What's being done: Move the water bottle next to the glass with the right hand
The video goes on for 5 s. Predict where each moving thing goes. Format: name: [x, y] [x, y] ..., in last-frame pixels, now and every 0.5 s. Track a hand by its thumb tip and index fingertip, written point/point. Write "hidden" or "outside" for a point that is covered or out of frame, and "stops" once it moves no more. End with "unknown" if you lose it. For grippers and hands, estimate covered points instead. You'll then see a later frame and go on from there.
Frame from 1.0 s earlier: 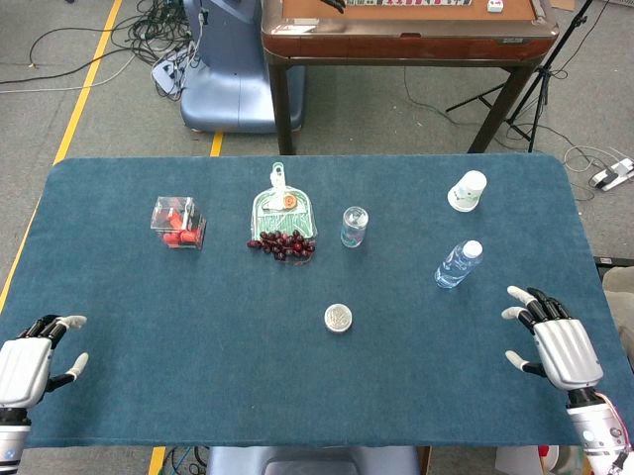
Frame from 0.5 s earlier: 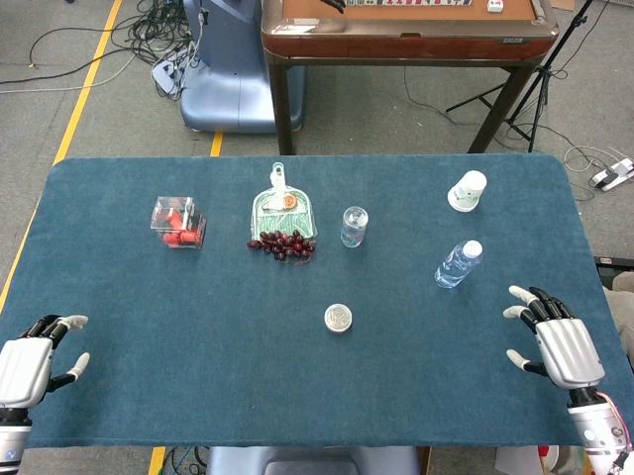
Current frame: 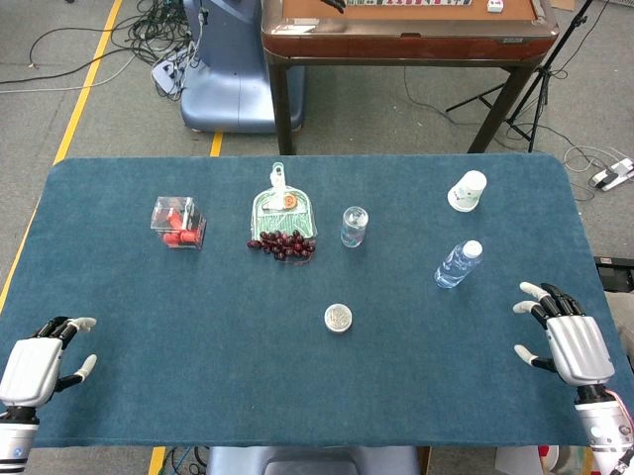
clear water bottle with white cap: [458, 264] [458, 264] [458, 264] [458, 264] [458, 264] [458, 264] [458, 264] [458, 264] [451, 265] [437, 264] [422, 263]
left robot hand: [94, 357]/[95, 322] [92, 356]/[93, 321] [90, 355]/[90, 319] [89, 354]/[89, 319] [88, 354]/[87, 318] [87, 354]/[86, 318] [85, 353]/[85, 318] stops
right robot hand: [516, 347]/[514, 309] [523, 340]/[523, 301] [525, 325]/[530, 281] [526, 302]/[536, 248] [538, 282]/[533, 245] [512, 287]/[500, 257] [497, 291]/[484, 264] [480, 293]/[473, 268] [471, 296]/[462, 271] [458, 296]/[448, 271] [443, 295]/[432, 271]

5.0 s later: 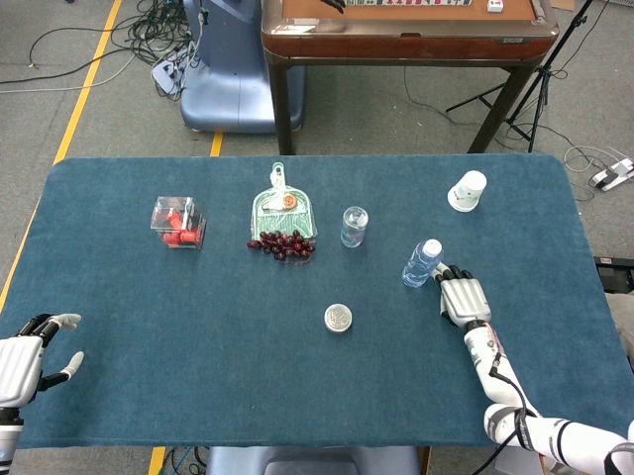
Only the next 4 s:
clear water bottle with white cap: [422, 263] [405, 262] [389, 264] [375, 264] [361, 265] [352, 266] stops
right robot hand: [443, 295]/[432, 271] [427, 293]/[416, 270] [412, 294]/[399, 271] [400, 296]/[386, 273] [386, 298]/[371, 275] [378, 299]/[364, 277] [374, 300]/[360, 278] [405, 301]/[385, 274] [481, 330]/[470, 276]

